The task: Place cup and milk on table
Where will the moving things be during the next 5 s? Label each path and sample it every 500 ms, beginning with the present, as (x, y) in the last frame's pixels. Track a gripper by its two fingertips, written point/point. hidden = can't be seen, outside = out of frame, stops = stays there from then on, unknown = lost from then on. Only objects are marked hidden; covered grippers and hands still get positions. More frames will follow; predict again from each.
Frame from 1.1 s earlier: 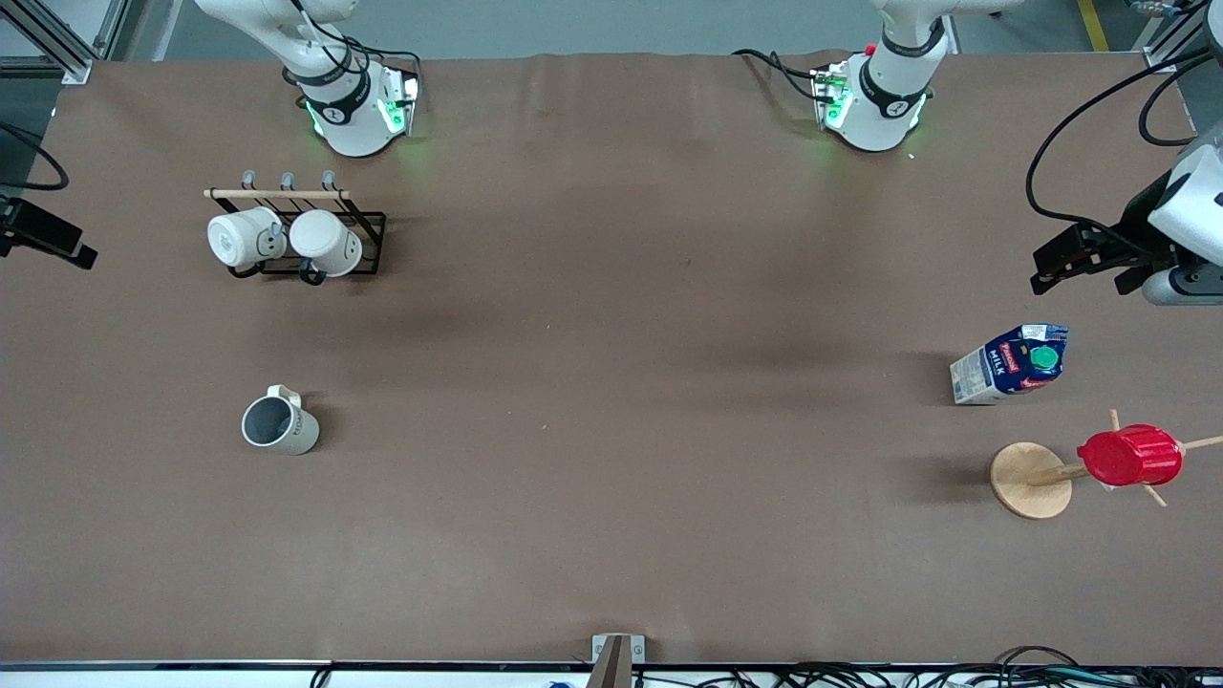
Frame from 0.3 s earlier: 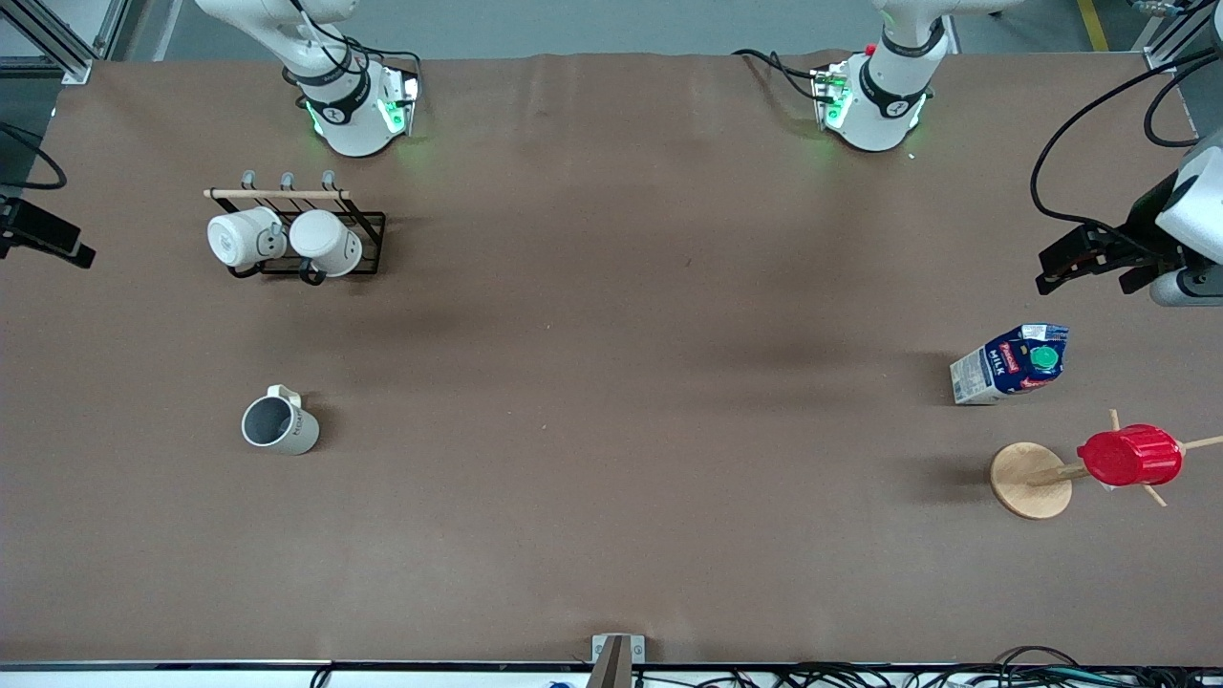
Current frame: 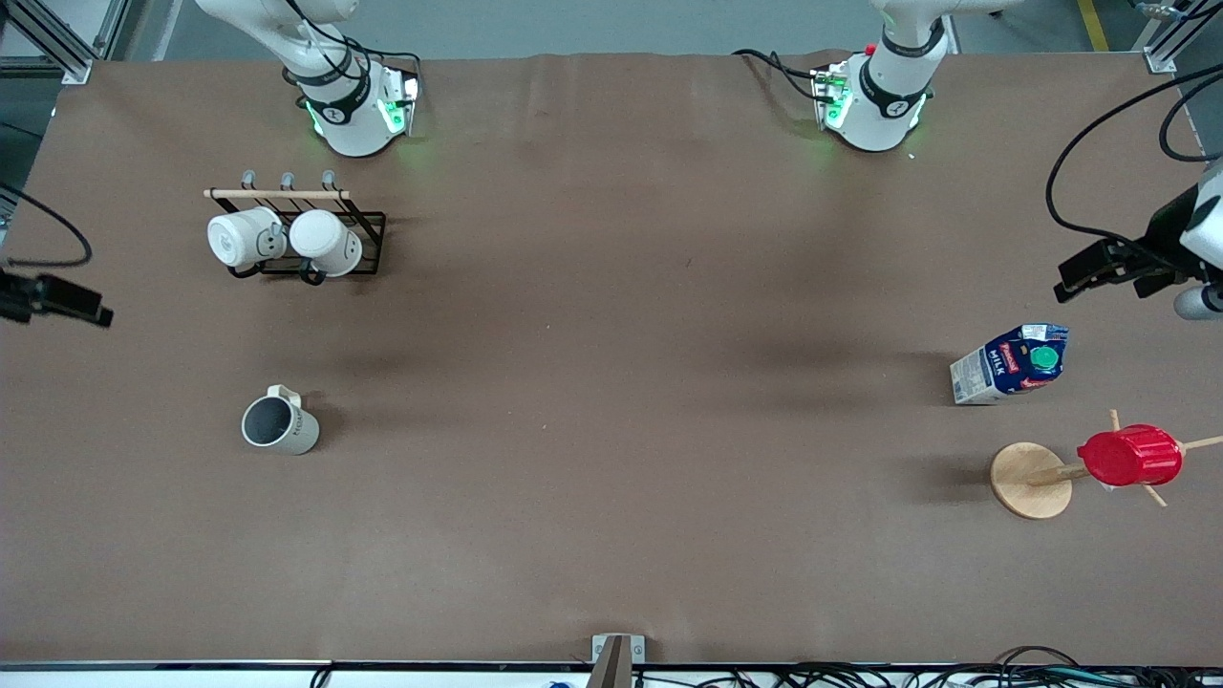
grey mug: (281, 422) (281, 422) (281, 422) (281, 422) (284, 415) (343, 388) (465, 356) (570, 341) (625, 337) (627, 352) (627, 353)
blue and white milk carton: (1007, 365) (1007, 365) (1007, 365) (1007, 365) (1007, 365) (1008, 367) (998, 375) (967, 386) (867, 389) (769, 374) (721, 369)
robot's left gripper: (1060, 296)/(1133, 292) (1058, 336)/(1123, 332) (1042, 366)/(1104, 362) (1021, 367)/(1079, 363) (1014, 369)/(1071, 365) (1021, 371)/(1054, 369) (1037, 375)/(1063, 375) (986, 383)/(1014, 385) (880, 386)/(906, 390) (775, 367)/(801, 369) (729, 368)/(754, 370)
robot's right gripper: (33, 315)/(108, 318) (165, 403)/(225, 402) (208, 419)/(262, 415) (235, 421)/(283, 418) (255, 422)/(262, 422) (290, 385)/(293, 385) (448, 348)/(450, 349) (555, 334)/(557, 334) (603, 329)/(605, 329) (604, 345)/(607, 345) (592, 349)/(615, 356)

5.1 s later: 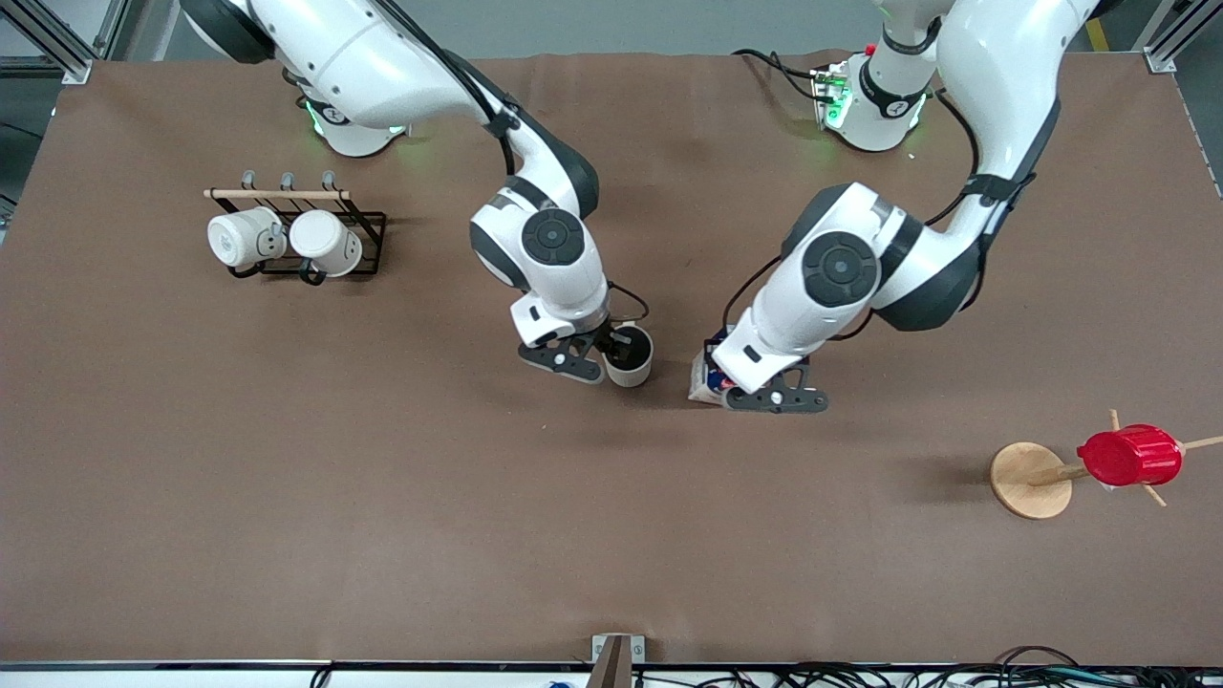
blue and white milk carton: (715, 369) (690, 355) stops
robot's left gripper: (725, 369)/(749, 370) (692, 355)/(716, 356) (690, 353)/(714, 354) (686, 352)/(710, 353) (677, 350)/(718, 352) (674, 355)/(733, 357) (781, 362)/(850, 359) (944, 319)/(1017, 321) (1032, 281)/(1108, 281) (1044, 272)/(1121, 274) (1030, 276)/(1108, 280)
robot's right gripper: (584, 349)/(612, 357) (440, 323)/(495, 353) (193, 307)/(263, 334) (10, 277)/(90, 290) (23, 267)/(100, 279) (28, 261)/(105, 272) (24, 252)/(101, 263) (25, 251)/(102, 262) stops

